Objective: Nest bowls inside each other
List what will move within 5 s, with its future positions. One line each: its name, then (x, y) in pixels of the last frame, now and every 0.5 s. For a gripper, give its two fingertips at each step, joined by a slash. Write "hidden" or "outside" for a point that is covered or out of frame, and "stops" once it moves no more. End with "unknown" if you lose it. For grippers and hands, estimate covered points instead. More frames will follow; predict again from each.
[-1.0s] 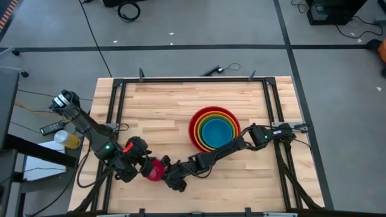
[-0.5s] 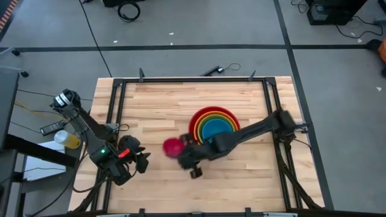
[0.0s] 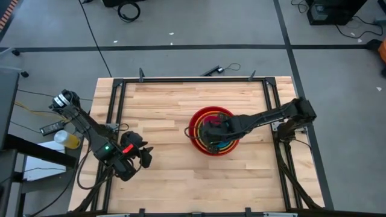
small pink bowl: (213, 125) (215, 130) (216, 134) stops
robot's left gripper: (148, 143)/(153, 148) (148, 143)/(153, 148) (159, 141)/(162, 146) (173, 119)/(173, 119) (153, 117)/(153, 117) (143, 120)/(143, 120) (139, 118)/(139, 118) (144, 119)/(144, 119) (142, 118)/(142, 118) (140, 117)/(140, 117) (145, 123)/(145, 123)
robot's right gripper: (211, 133)/(211, 133) (211, 141)/(214, 135) (213, 118)/(217, 112) (228, 113)/(228, 112) (231, 115)/(231, 115) (230, 119)/(230, 119) (240, 113)/(240, 113) (240, 116)/(240, 116) (243, 117)/(243, 117) stops

